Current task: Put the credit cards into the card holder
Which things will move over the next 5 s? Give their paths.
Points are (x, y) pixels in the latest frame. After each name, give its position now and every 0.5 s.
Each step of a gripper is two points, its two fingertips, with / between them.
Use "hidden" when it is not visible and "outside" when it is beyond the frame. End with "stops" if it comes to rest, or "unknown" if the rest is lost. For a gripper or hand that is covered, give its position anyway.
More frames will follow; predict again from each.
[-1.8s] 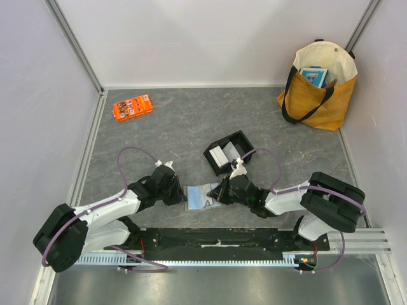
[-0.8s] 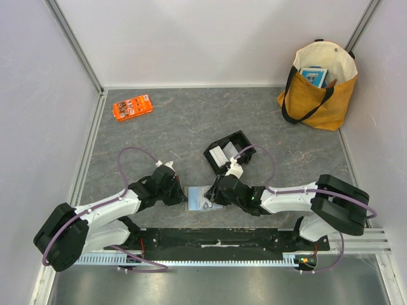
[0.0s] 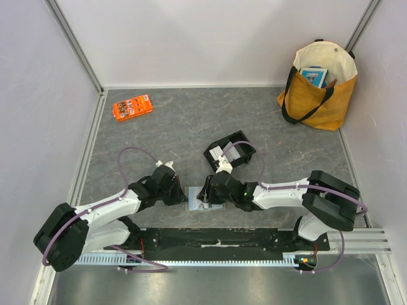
robot's right gripper: (198, 196)/(205, 197) (198, 194)/(204, 194) (198, 198)/(205, 199) (198, 198)/(203, 198) (199, 187)/(210, 186) (215, 154)/(231, 153) (217, 150)/(231, 149) (212, 154)/(226, 154) (212, 155)/(224, 154) (214, 153)/(223, 152) (222, 151)/(223, 151)

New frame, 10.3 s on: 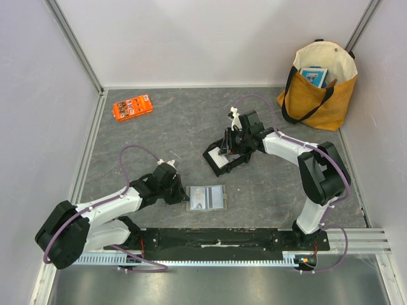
robot's right gripper: (220, 153)/(223, 153) (220, 153)/(222, 152) (224, 151)/(224, 151) (224, 150)/(231, 149) (216, 153)/(224, 152) (214, 157)/(222, 157) (215, 158)/(221, 157) (216, 158)/(221, 157) (218, 157)/(220, 157) (223, 156)/(223, 156) (223, 156)/(223, 156)

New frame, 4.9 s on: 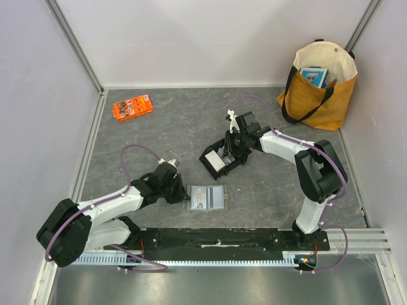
silver credit card: (224, 155) (223, 154) (219, 160) (214, 170) (207, 177) (202, 180) hidden hidden (214, 193) (212, 196) (211, 198)
robot's right gripper: (223, 156)/(224, 156) (224, 152)/(224, 152) (224, 144)/(224, 144) (216, 159)/(216, 159) (199, 180)/(199, 180) (197, 185)/(197, 185) (201, 183)/(201, 183) (211, 183)/(211, 183) (215, 190)/(215, 190) (213, 193)/(213, 193) (210, 197)/(210, 197)

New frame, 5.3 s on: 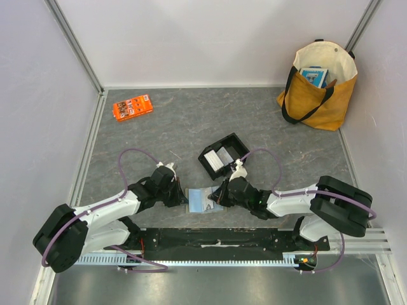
silver credit card: (210, 199) (207, 198) (206, 199) (203, 200) (203, 200) (199, 200) (196, 200) (196, 200) (198, 199) (200, 197) (203, 196)
robot's left gripper: (188, 202)/(188, 202) (187, 202)/(187, 202) (187, 202)/(187, 202) (187, 202)/(187, 202) (187, 202)/(187, 202) (187, 202)/(187, 202) (187, 202)/(187, 202) (187, 202)/(187, 202) (187, 202)/(187, 202) (191, 196)/(191, 196) (198, 193)/(199, 193)
robot's right gripper: (209, 196)/(209, 196) (207, 196)/(207, 196) (206, 198)/(206, 198) (201, 199)/(204, 199) (201, 197)/(209, 197) (196, 201)/(203, 200) (198, 201)/(201, 201) (199, 191)/(207, 190) (215, 192)/(225, 193) (222, 196)/(232, 196) (211, 199)/(219, 199)

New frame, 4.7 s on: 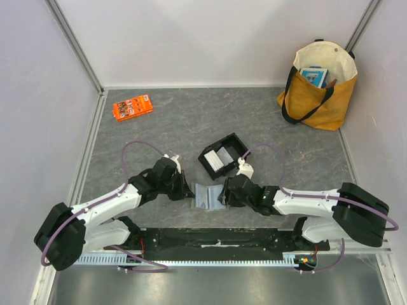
grey card holder with clear sleeves: (210, 197) (206, 197) (204, 198) (203, 197) (202, 196) (200, 196) (199, 196) (197, 194) (202, 195) (208, 196) (212, 197)
robot's left gripper: (194, 196)/(194, 196) (198, 193)/(201, 193) (201, 194)/(205, 193) (199, 197)/(203, 196) (199, 197)/(202, 197) (198, 198)/(201, 198) (198, 198)/(201, 198) (198, 199)/(200, 198) (195, 198)/(197, 198) (199, 193)/(201, 193) (198, 194)/(200, 194)
robot's right gripper: (218, 198)/(228, 198) (207, 203)/(215, 203) (219, 197)/(228, 193) (219, 204)/(224, 193) (213, 208)/(216, 196) (210, 206)/(212, 194) (207, 204)/(208, 193) (206, 198)/(206, 193) (209, 197)/(209, 197) (212, 208)/(212, 208) (216, 207)/(216, 205)

